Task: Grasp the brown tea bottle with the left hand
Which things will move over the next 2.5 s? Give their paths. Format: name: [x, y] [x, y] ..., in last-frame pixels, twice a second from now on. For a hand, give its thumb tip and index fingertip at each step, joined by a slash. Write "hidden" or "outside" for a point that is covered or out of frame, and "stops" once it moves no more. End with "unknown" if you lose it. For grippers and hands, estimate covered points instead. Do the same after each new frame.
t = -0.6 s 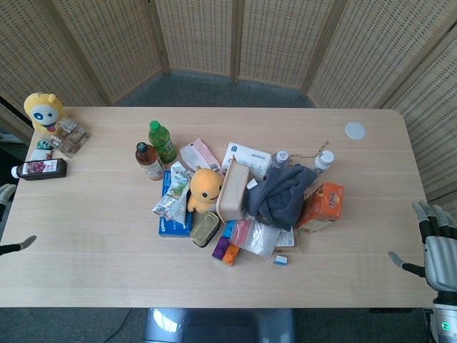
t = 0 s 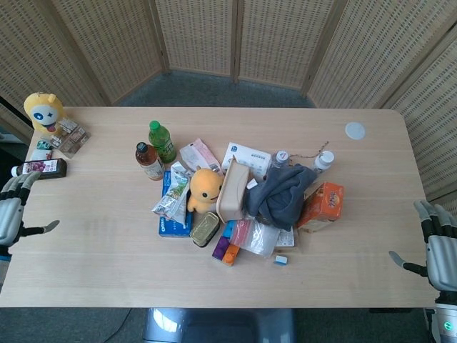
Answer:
brown tea bottle: [150, 162] [150, 162] [150, 162] [150, 162] [149, 162] [146, 153]
left hand: [59, 221]/[41, 171] [122, 186]/[105, 141] [150, 181]/[135, 136] [158, 177]/[145, 138] [157, 170]/[147, 145] [156, 159]/[144, 137]
right hand: [390, 252]/[414, 202] [390, 251]/[415, 202] [392, 250]/[419, 200] [393, 249]/[422, 199] [394, 249]/[423, 200] [391, 251]/[419, 201]

